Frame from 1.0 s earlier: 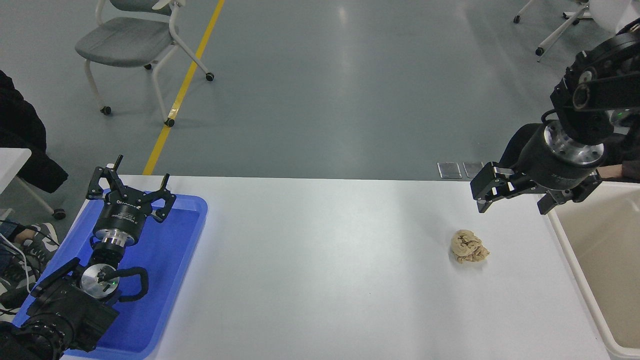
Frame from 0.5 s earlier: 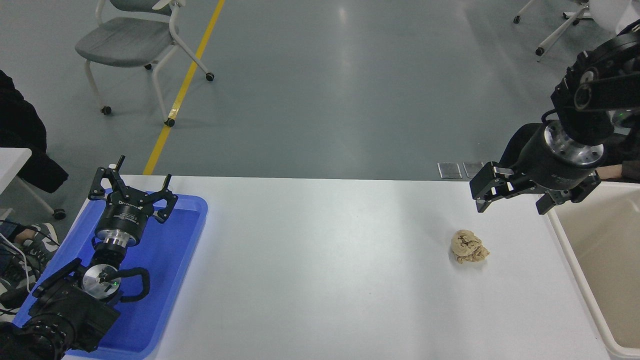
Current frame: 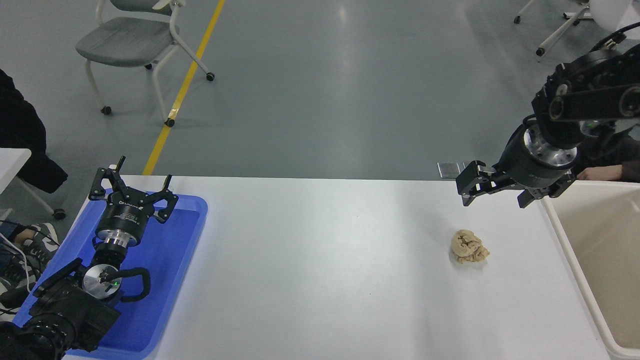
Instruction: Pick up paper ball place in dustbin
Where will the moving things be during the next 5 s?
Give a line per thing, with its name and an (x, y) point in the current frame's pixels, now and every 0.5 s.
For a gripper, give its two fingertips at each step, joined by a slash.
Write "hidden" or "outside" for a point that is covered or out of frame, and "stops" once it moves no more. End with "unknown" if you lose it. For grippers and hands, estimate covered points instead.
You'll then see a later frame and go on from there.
crumpled brown paper ball: (469, 247) (469, 247) (469, 247) (466, 246) (463, 246) (466, 234) (500, 200) (536, 179) (563, 177) hidden hidden
robot's right gripper: (470, 201)/(522, 203) (464, 202)/(509, 202) (451, 226)/(490, 230) (443, 233)/(479, 239) (458, 243)/(466, 244) (462, 232)/(462, 232) (503, 186)/(503, 186) (530, 170)/(530, 170) (589, 162)/(589, 162) outside outside

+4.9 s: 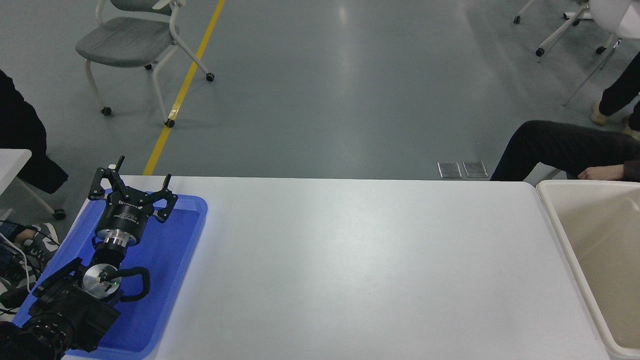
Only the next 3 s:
crumpled brown paper ball: hidden (624, 252) (611, 262) hidden hidden hidden hidden
robot's right gripper: outside (629, 248)/(629, 248) (596, 250)/outside (593, 247)/(637, 269) (557, 175)/(575, 208) (484, 107)/(464, 145) (439, 122)/(407, 152)

